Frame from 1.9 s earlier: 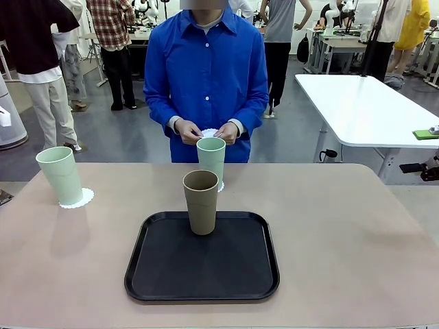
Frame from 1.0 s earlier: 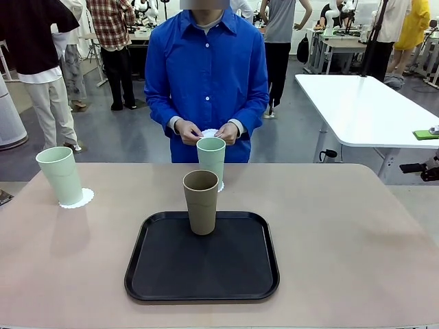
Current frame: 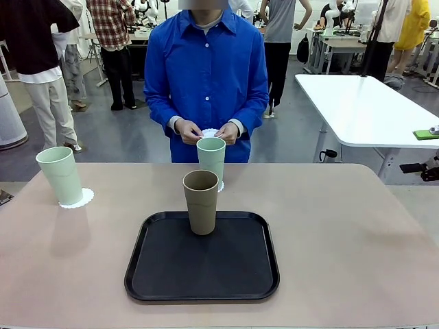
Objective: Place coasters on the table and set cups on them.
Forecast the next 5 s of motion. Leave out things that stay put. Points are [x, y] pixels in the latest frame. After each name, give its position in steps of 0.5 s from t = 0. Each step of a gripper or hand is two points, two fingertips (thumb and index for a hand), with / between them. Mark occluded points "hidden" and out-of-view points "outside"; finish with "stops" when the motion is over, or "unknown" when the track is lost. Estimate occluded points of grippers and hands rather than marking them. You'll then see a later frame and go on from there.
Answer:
white lace coaster: [210, 134] [218, 134] [259, 154] [323, 189] [337, 197] stops
hand on the left: [203, 135]/[201, 138] [205, 135]/[203, 138] [203, 135]/[201, 138] [197, 136]/[196, 140] [197, 136]/[196, 140] [199, 135]/[198, 139] [196, 135]/[198, 141] [196, 136]/[198, 142] [197, 139]/[198, 145] [183, 159]/[181, 166] [169, 173]/[165, 181]
hand on the right: [215, 134]/[217, 138] [226, 133]/[225, 137] [265, 152]/[266, 153] [323, 184]/[330, 179] [311, 172]/[318, 175] [209, 129]/[210, 136] [185, 128]/[181, 141] [185, 130]/[182, 142] [186, 133]/[184, 144] [222, 157]/[223, 167] [248, 174]/[250, 183]
robot's right gripper: [403, 169]/[415, 137] [403, 169]/[415, 137] [403, 169]/[415, 137] [403, 169]/[415, 137] [403, 169]/[415, 137] [403, 169]/[415, 137] [400, 164]/[409, 132] [359, 134]/[346, 112] [313, 163]/[307, 167] [283, 185]/[282, 199] [284, 178]/[283, 191]

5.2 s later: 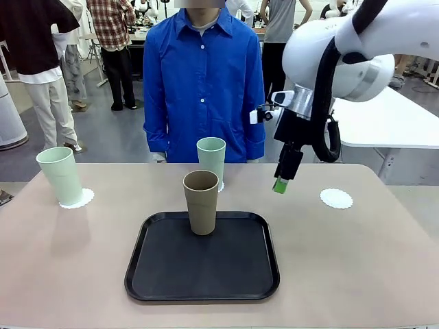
robot's right gripper: [275, 178]/[275, 191] [270, 183]/[272, 200] [253, 194]/[262, 216] [254, 192]/[263, 213] [242, 187]/[247, 207] [221, 194]/[225, 213] [218, 194]/[222, 213] [216, 191]/[219, 210] [214, 192]/[217, 210] stops

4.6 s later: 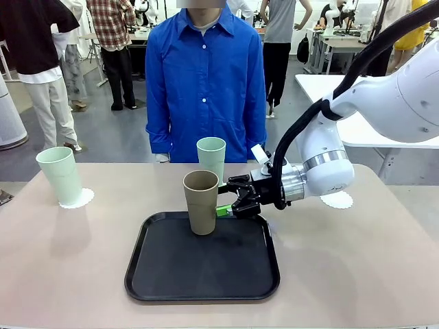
brown cup: [201, 202] [200, 201] [199, 200] [199, 199] [199, 199] [198, 199] [199, 200] [197, 200] [196, 201] [195, 198] [216, 169]
robot's right gripper: [214, 193]/[216, 211] [214, 189]/[215, 208] [212, 189]/[213, 207] [207, 188]/[208, 206] [204, 189]/[205, 207] [203, 190]/[205, 207] [198, 191]/[201, 209] [194, 191]/[197, 209] [190, 198]/[193, 216] [185, 207]/[186, 211] [198, 175]/[204, 191]

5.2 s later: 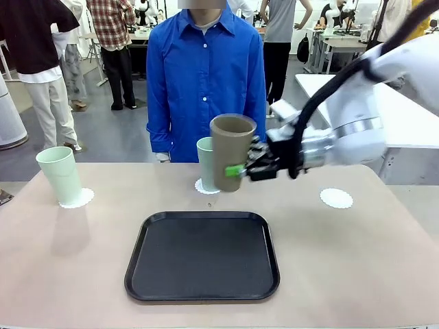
brown cup: [230, 151] [267, 135] [325, 128] [376, 124] [372, 127] [366, 139] [358, 156] [349, 169] [345, 174] [346, 175] [349, 175]
robot's right gripper: [224, 149]/[230, 166] [253, 137]/[259, 152] [316, 131]/[319, 143] [365, 127]/[365, 137] [363, 127]/[363, 137] [349, 151]/[351, 161] [349, 162]/[351, 170] [340, 171]/[342, 180] [335, 175]/[337, 185] [336, 177]/[338, 189] [355, 175]/[356, 187]

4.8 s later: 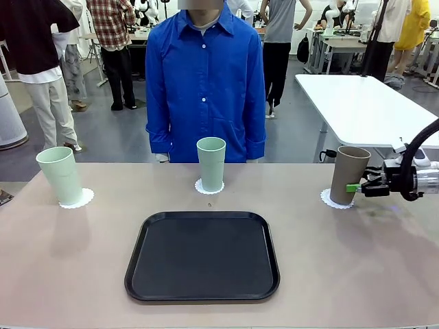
robot's right gripper: [346, 175]/[347, 188] [363, 178]/[363, 189] [371, 176]/[369, 187] [419, 168]/[410, 175] [402, 144]/[384, 148] [388, 146]/[365, 154] [393, 143]/[371, 150] [395, 143]/[373, 149] outside outside outside

